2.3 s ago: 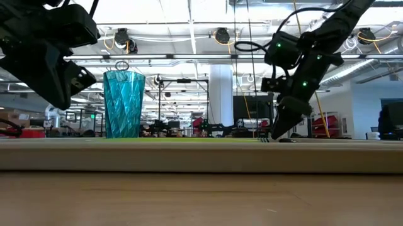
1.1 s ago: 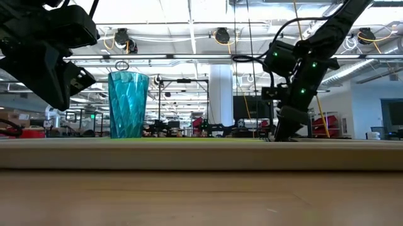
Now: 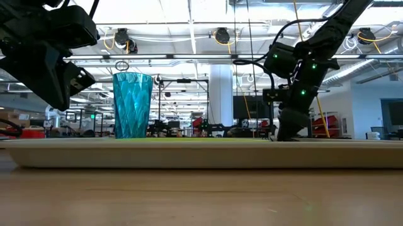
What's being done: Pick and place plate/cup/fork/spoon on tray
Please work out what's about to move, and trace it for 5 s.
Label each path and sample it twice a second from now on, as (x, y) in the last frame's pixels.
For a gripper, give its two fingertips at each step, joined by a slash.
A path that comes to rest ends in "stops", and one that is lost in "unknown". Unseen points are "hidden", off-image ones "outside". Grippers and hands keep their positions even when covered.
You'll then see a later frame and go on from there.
robot's left gripper: (64, 109)/(59, 107) (94, 87)/(91, 86) (109, 37)/(107, 35) (91, 87)/(90, 85) (96, 79)/(93, 77) (97, 76)/(95, 74) (90, 80)/(88, 78) (78, 71)/(75, 68) (78, 84)/(75, 81) stops
robot's right gripper: (277, 135)/(278, 129) (269, 113)/(270, 109) (278, 65)/(277, 68) (289, 71)/(289, 74) (291, 72)/(291, 77) (309, 91)/(311, 94) (322, 59)/(314, 75) (321, 54)/(304, 75) (306, 77)/(280, 90) (284, 116)/(258, 114) (274, 141)/(259, 128)

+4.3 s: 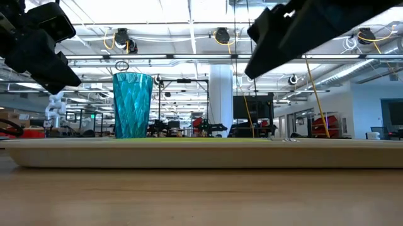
robot's left gripper: (79, 83)/(76, 80) (78, 83)/(76, 80) (74, 80)/(71, 77) (72, 79)/(68, 75) (70, 78)/(66, 75) (62, 76)/(58, 73) (41, 28)/(33, 21) (67, 30)/(62, 25) outside (4, 58)/outside (18, 117)/(7, 115)
robot's right gripper: (291, 79)/(261, 88) (289, 151)/(268, 137) (271, 137)/(257, 126) (203, 100)/(198, 94) (189, 128)/(186, 110) (187, 132)/(184, 113) (206, 155)/(201, 134) (193, 139)/(191, 122) (209, 151)/(204, 129) (247, 47)/(233, 41) (269, 30)/(249, 25)

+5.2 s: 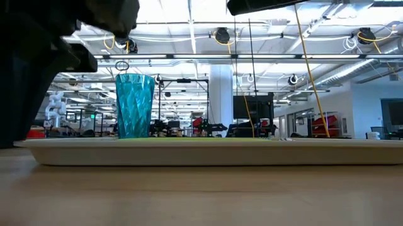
robot's left gripper: (14, 137)/(3, 137) (30, 142)/(22, 143) (38, 140)/(31, 142) (40, 103)/(31, 101) (18, 163)/(9, 165) (31, 163)/(23, 165) (31, 158)/(24, 161) (34, 148)/(27, 150) (97, 37)/(92, 35) (108, 8)/(104, 6) (136, 0)/outside
robot's right gripper: (269, 28)/(249, 26) (271, 30)/(251, 27) (272, 30)/(252, 28) (272, 31)/(252, 28) (271, 30)/(252, 28) (271, 30)/(251, 28) (271, 30)/(251, 28) (271, 30)/(251, 28) outside (395, 90)/(371, 92) outside/(374, 96)

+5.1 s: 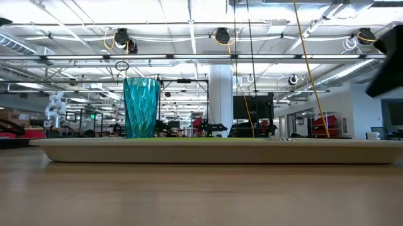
robot's left gripper: outside outside outside (112, 22)/(110, 20) (97, 33)/(95, 31) (93, 43)/(93, 43) (90, 49)/(90, 49) (95, 59)/(95, 59) stops
robot's right gripper: (399, 87)/(369, 91) outside outside (290, 13)/(282, 20) outside (311, 34)/(311, 34) (314, 33)/(314, 33) (317, 39)/(317, 39) (311, 63)/(311, 63) (307, 61)/(307, 61) (323, 45)/(323, 45)

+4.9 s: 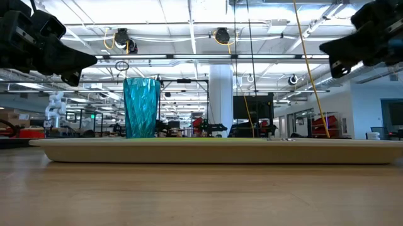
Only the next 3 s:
robot's left gripper: (96, 62)/(95, 62) (96, 68)/(96, 68) (97, 73)/(96, 72) stops
robot's right gripper: (321, 45)/(321, 45) (320, 52)/(320, 52) (317, 59)/(317, 59) stops

